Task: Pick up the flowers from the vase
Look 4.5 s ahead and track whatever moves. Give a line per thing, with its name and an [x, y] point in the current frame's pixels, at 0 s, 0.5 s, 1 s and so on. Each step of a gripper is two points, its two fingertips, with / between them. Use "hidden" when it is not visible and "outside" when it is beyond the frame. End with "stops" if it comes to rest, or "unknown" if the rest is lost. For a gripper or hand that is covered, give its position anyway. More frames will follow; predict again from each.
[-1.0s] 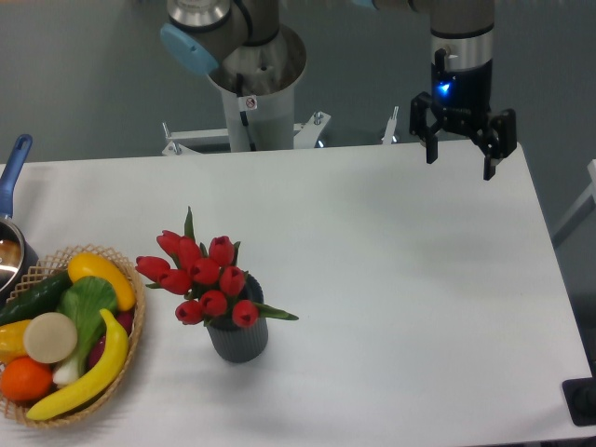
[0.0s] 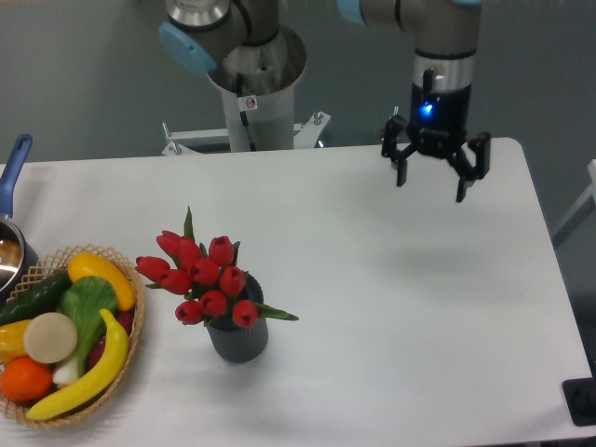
red tulip bouquet: [210, 281] [210, 281] [210, 281] [210, 281] [210, 281] [209, 278] [204, 265] [198, 243] [196, 207] [229, 180]
gripper: [460, 196]/[405, 183] [394, 247]/[345, 223] [316, 279]/[273, 244] [265, 292]/[228, 251] [243, 313]/[209, 269] [229, 310]/[208, 282] [225, 302]/[212, 286] [216, 274]/[200, 257] [220, 250]/[199, 232] [227, 218]/[203, 200]

